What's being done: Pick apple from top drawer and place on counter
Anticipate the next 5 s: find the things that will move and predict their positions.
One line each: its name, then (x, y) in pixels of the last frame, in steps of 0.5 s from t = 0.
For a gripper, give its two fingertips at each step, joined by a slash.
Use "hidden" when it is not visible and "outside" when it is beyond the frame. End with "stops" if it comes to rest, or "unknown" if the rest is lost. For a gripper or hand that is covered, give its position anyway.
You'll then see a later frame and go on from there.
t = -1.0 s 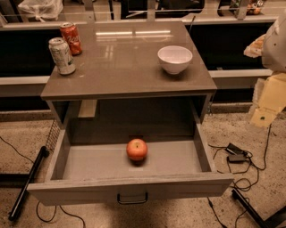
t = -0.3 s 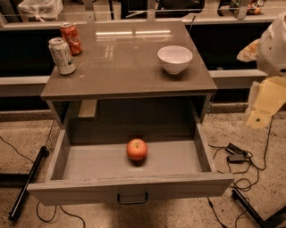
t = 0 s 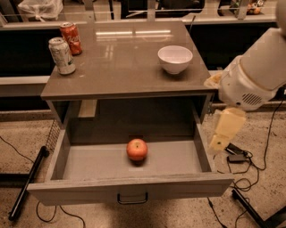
red apple: (137, 150) (137, 150) (137, 150) (137, 150) (137, 150) (137, 150) (137, 150) (137, 150) (137, 150) (137, 147) (139, 142)
robot gripper: (213, 153)/(205, 84) (206, 150)/(200, 83) (180, 142)/(177, 81) (150, 140)/(150, 84) (139, 150)/(137, 97) (139, 155)/(137, 104) (139, 161)/(136, 112) (138, 164)/(134, 120) (134, 162)/(130, 130) (134, 159)/(131, 138) (137, 154)/(133, 131)

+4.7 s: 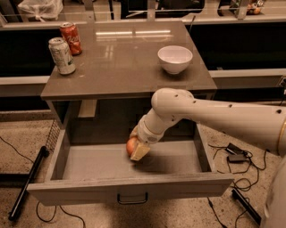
red apple: (137, 147) (140, 139) (144, 119) (143, 97) (130, 83) (120, 71) (120, 67) (125, 67) (129, 66) (132, 70) (131, 70)
robot gripper: (134, 159)/(131, 138) (138, 151)/(134, 128) (143, 133)/(137, 107) (142, 112)/(135, 84) (130, 96)/(122, 71) (120, 83)/(112, 60) (119, 78)/(113, 56) (121, 76)/(119, 56) (124, 75)/(126, 56) (126, 79)/(128, 60) (125, 78)/(128, 60)

